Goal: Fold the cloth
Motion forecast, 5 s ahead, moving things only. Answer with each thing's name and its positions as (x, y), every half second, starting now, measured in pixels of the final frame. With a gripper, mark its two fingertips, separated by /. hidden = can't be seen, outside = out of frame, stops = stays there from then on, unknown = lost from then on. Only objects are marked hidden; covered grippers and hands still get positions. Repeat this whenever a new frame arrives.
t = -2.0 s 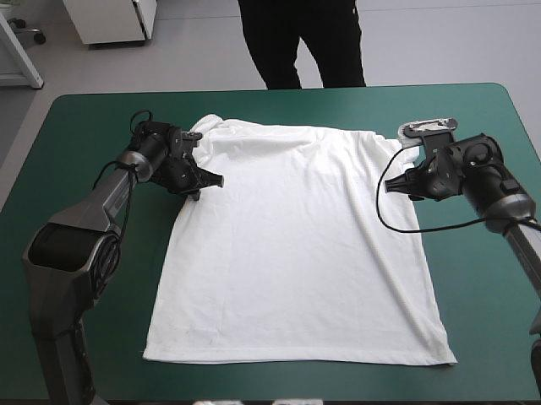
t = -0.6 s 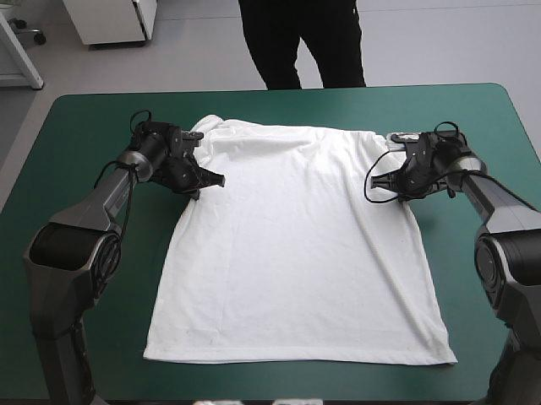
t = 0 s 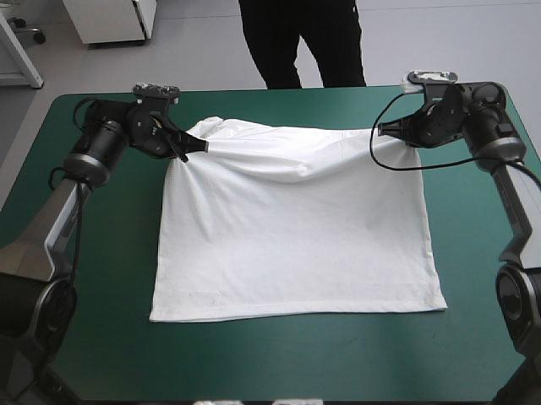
white T-shirt: (295, 223) (286, 169) (289, 154) (292, 140) (294, 129) (295, 133) (293, 163) (290, 194) (288, 214) (288, 220) (288, 221)
left gripper: (174, 154)/(178, 155) (120, 96)/(126, 97) (121, 66)/(127, 67) (124, 36)/(130, 37) (157, 67)/(162, 69) (174, 113)/(178, 114) (167, 177)/(171, 179) (163, 234)/(166, 235) (160, 269)/(165, 271) (159, 278)/(167, 282) (148, 244)/(173, 254)
right gripper: (408, 143)/(413, 143) (447, 97)/(453, 97) (447, 63)/(453, 63) (446, 28)/(452, 29) (419, 59)/(424, 60) (404, 106)/(408, 106) (407, 172)/(412, 172) (413, 227)/(417, 227) (415, 259)/(420, 259) (416, 263)/(426, 263) (430, 230)/(456, 228)

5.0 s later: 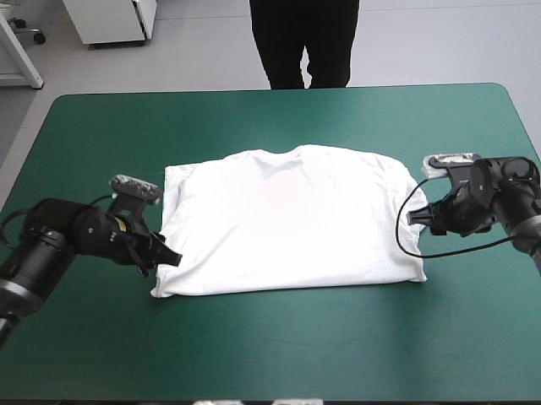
left gripper: (148, 249)/(173, 259) (144, 191)/(169, 204) (142, 197)/(167, 209) (142, 199)/(167, 211) (138, 203)/(164, 214) (130, 210)/(157, 220) (121, 217)/(149, 226) (129, 259)/(159, 266) (143, 275)/(175, 281) (153, 281)/(181, 286) (174, 285)/(181, 286)
right gripper: (431, 232)/(457, 230) (417, 213)/(444, 213) (414, 210)/(421, 210) (393, 198)/(398, 198) (387, 189)/(394, 188) (402, 183)/(418, 180) (418, 177)/(442, 172) (440, 209)/(469, 204) (448, 238)/(478, 234) (449, 245)/(479, 241) (441, 266)/(471, 262)

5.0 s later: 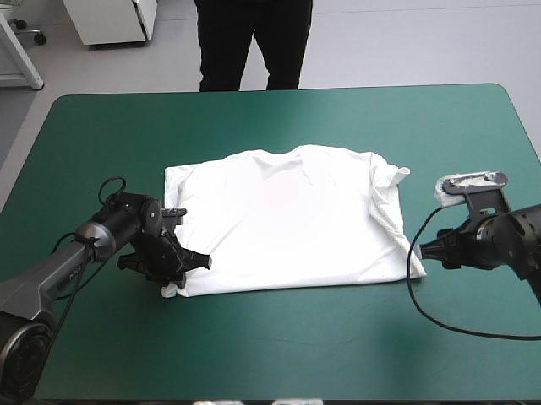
white T-shirt: (284, 221) (284, 221) (284, 221) (287, 223) (289, 208) (290, 187) stops
left gripper: (174, 285)/(181, 286) (176, 286)/(181, 286) (177, 286)/(181, 286) (163, 272)/(168, 273) (167, 238)/(171, 239) (173, 185)/(178, 186) (181, 179)/(188, 180) (189, 174)/(199, 175) (173, 164)/(195, 165) (184, 165)/(209, 170) (240, 167)/(253, 170)
right gripper: (443, 266)/(473, 262) (423, 270)/(442, 268) (403, 275)/(412, 275) (411, 270)/(416, 270) (413, 226)/(417, 226) (401, 185)/(405, 185) (395, 183)/(401, 183) (389, 181)/(398, 181) (397, 170)/(421, 170) (443, 166)/(470, 166) (478, 158)/(494, 166)

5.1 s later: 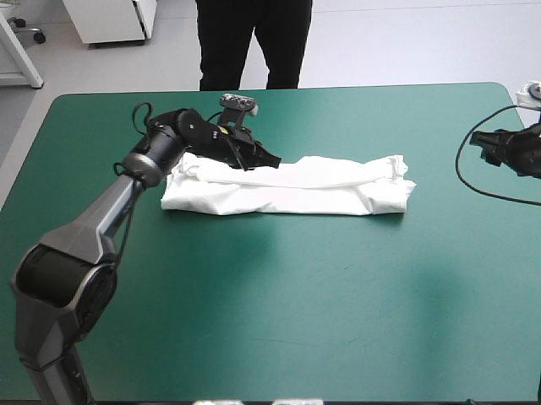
white T-shirt: (287, 186) (287, 186) (287, 186) (286, 186) (284, 184) (285, 178) (282, 173) (267, 170) (242, 170) (230, 184) (229, 184)
left gripper: (253, 167)/(263, 170) (282, 192)/(286, 192) (286, 192)/(289, 193) (287, 192)/(290, 193) (287, 192)/(290, 193) (287, 192)/(290, 193) (274, 179)/(277, 180) (231, 141)/(235, 142) (174, 98)/(179, 100) (163, 89)/(168, 91) (157, 87)/(162, 89)
right gripper: (485, 156)/(500, 166) (437, 167)/(447, 179) (395, 175)/(401, 191) (390, 178)/(394, 191) (385, 177)/(386, 182) (383, 152)/(384, 157) (375, 134)/(375, 138) (334, 122)/(335, 126) (262, 121)/(263, 126) (219, 147)/(220, 153) (235, 142)/(239, 150)

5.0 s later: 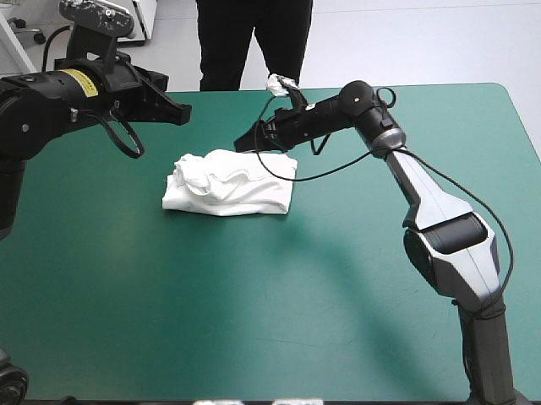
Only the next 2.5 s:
white T-shirt: (229, 184) (229, 184) (239, 184) (300, 186) (362, 194) (427, 230)
left gripper: (157, 87)/(162, 89) (146, 85)/(151, 86) (136, 83)/(141, 84) (137, 82)/(142, 84) (139, 82)/(144, 84) (147, 83)/(152, 85)
right gripper: (235, 142)/(238, 150) (258, 160)/(263, 168) (287, 177)/(294, 184) (352, 188)/(357, 192) (417, 206)/(421, 208) (486, 252)/(490, 254)

